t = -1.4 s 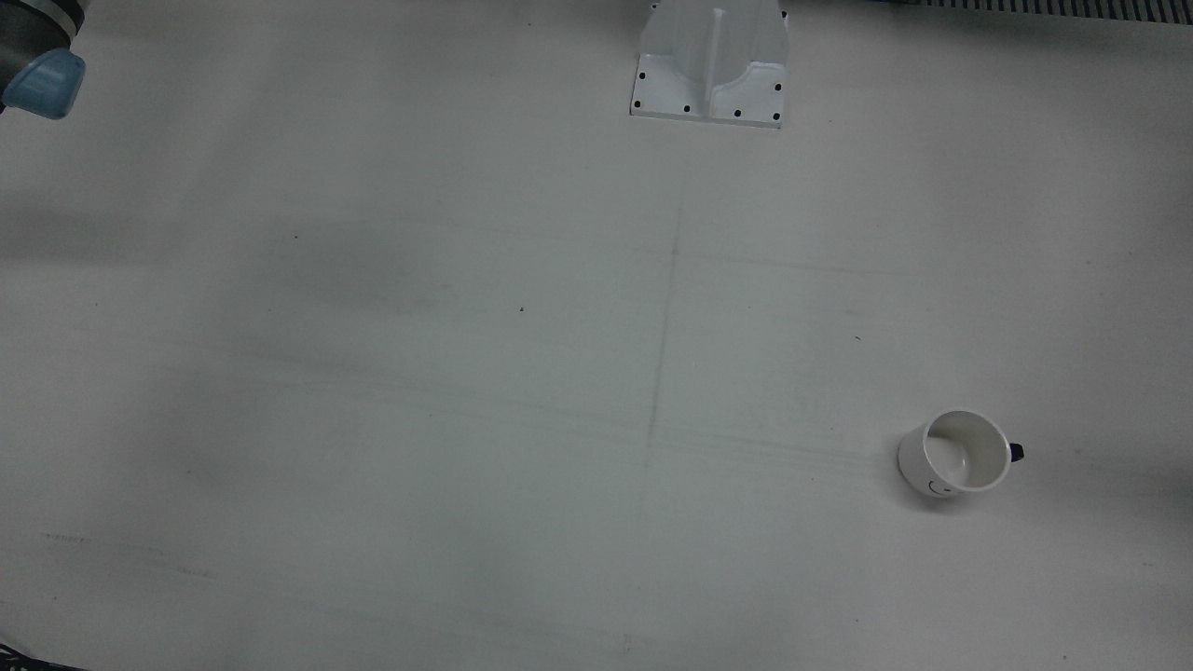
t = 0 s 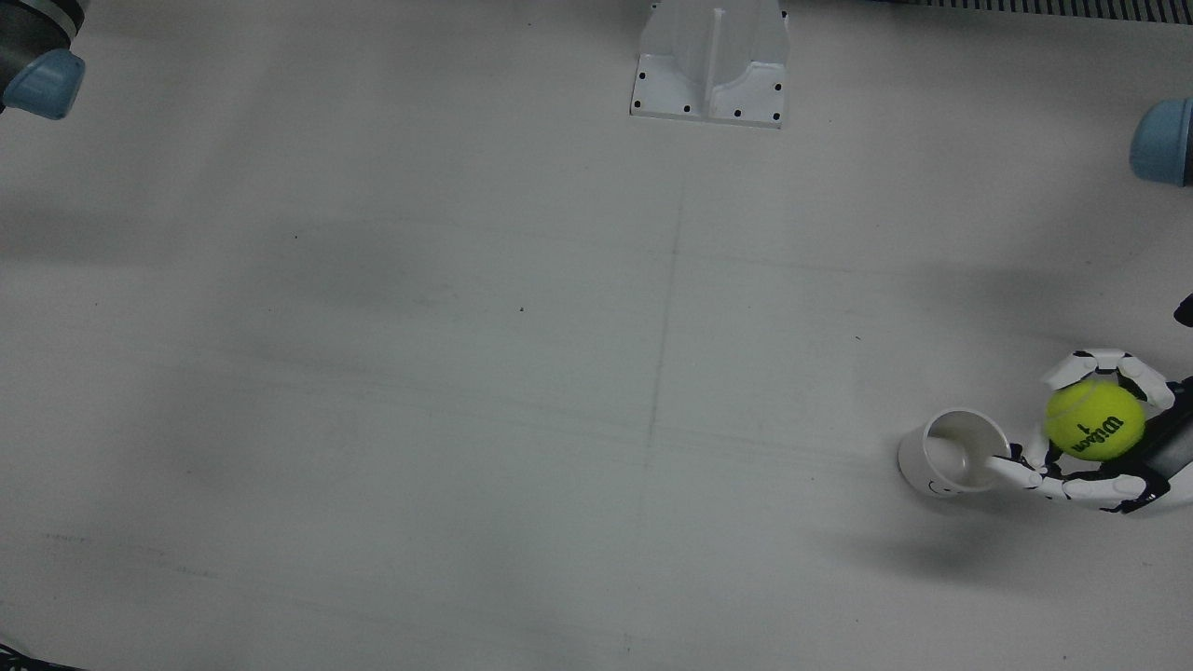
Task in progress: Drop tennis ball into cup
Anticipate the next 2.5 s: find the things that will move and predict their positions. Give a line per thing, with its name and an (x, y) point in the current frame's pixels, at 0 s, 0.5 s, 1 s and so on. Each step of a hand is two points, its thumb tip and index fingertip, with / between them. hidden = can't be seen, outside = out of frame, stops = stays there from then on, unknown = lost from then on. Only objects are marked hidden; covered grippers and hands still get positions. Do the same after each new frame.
yellow tennis ball: (1094, 421) (1067, 414) (958, 451) (955, 456) stops
five-fingered robot hand: (1048, 382)/(1036, 488) (1018, 352)/(983, 524) (1012, 349)/(988, 537) outside outside outside

